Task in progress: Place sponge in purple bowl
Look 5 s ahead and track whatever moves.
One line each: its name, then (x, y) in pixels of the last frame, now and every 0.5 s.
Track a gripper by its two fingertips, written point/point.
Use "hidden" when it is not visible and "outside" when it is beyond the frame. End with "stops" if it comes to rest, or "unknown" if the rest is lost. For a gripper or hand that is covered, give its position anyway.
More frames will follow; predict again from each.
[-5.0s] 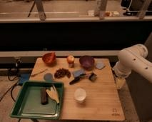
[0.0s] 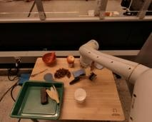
robot's right gripper: (86, 75)/(79, 63) (85, 75)/(78, 63) (85, 72)/(79, 63) (83, 71)/(79, 64) (83, 65)/(82, 63) (84, 63)/(84, 61) (86, 62)/(85, 60) (87, 61)/(86, 59) (87, 61)/(87, 59) (89, 63)/(86, 57) (89, 67)/(79, 58)

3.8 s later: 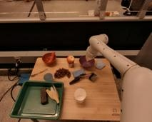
blue sponge: (79, 73) (79, 73) (79, 73) (79, 73) (79, 73) (79, 73) (79, 73) (80, 72) (80, 72) (81, 71) (82, 70)
robot's right gripper: (87, 61)/(86, 59) (88, 61)/(86, 58) (89, 65)/(82, 57) (89, 67)/(77, 59) (89, 69)/(76, 64) (89, 70)/(76, 67) (88, 72)/(75, 68) (87, 73)/(74, 70) (88, 73)/(75, 70) (85, 73)/(77, 71) (82, 72)/(80, 72)

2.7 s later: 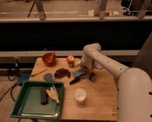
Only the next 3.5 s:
blue sponge: (79, 73) (79, 73) (80, 72) (81, 71) (81, 71) (82, 70) (83, 69) (83, 69)
robot's right gripper: (88, 71)/(75, 67) (87, 72)/(75, 69) (87, 73)/(74, 70) (87, 73)/(75, 70) (84, 73)/(78, 71) (82, 72)/(81, 72) (82, 69)/(81, 68) (86, 65)/(85, 65)

